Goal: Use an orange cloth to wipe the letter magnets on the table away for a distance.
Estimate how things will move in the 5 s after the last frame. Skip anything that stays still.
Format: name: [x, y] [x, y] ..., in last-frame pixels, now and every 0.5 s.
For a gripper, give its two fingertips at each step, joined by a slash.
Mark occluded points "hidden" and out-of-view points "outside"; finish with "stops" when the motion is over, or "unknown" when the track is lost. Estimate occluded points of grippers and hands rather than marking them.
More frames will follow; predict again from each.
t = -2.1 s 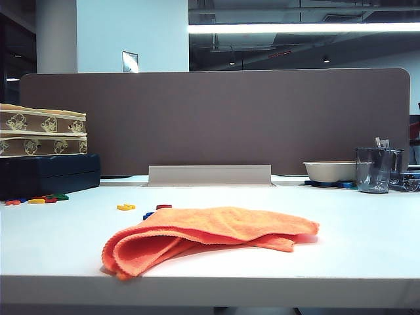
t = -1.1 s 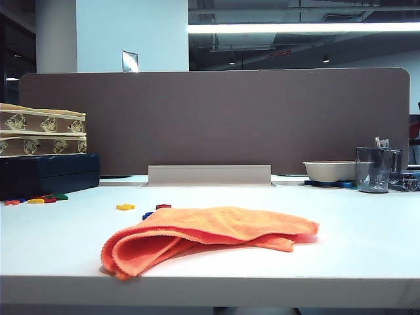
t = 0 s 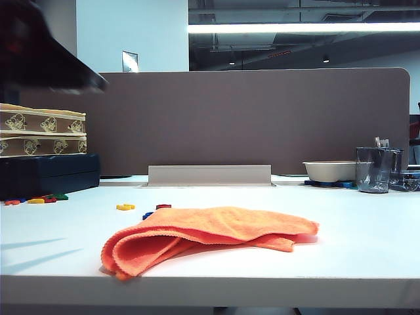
orange cloth: [200, 236] [200, 236] [200, 236] [199, 237] [198, 233] [233, 214] [219, 210] [172, 204] [108, 198] [89, 176] [129, 121]
yellow letter magnet: [125, 207] [125, 207] [125, 207] [125, 207] [125, 207] [125, 207] [122, 207] [102, 206] [40, 204] [2, 205] [2, 205]
blue letter magnet: [152, 216] [152, 216] [152, 216] [152, 216] hidden [152, 216] [146, 216] [113, 214] [52, 211] [15, 211] [14, 211]
red letter magnet: [164, 207] [164, 207] hidden hidden hidden [164, 207] [157, 207] [116, 206] [51, 205] [14, 205] [14, 205]
robot's left gripper: [85, 86]/[101, 85] [144, 127]/[161, 128] [190, 172]/[207, 174] [201, 213]/[221, 220] [199, 226]/[211, 231] [234, 204]/[236, 205] [218, 204]/[220, 205] [166, 203]/[167, 203] [110, 199]/[111, 199] [72, 190]/[74, 191] [120, 108]/[121, 108]

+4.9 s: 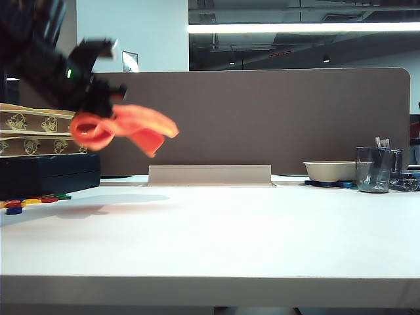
orange cloth: [123, 127] [165, 85] [204, 126] [176, 187] [178, 236] stops
robot's left gripper: [115, 118]/[116, 118] [162, 75]/[163, 75] [200, 113]/[202, 113] [178, 153]/[183, 153] [179, 147]/[194, 147] [168, 60]/[183, 53] outside outside [31, 67]/[43, 58] [32, 120]/[45, 113] [35, 148]/[48, 143]

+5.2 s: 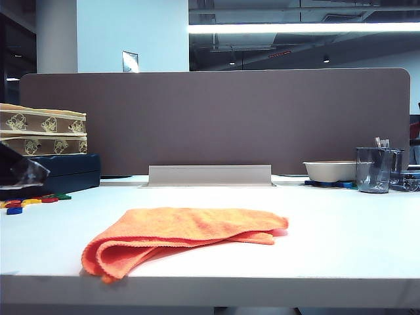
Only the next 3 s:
robot's left gripper: [30, 181]/[42, 178] [33, 162]/[45, 158] [9, 139]/[23, 134] outside outside outside outside

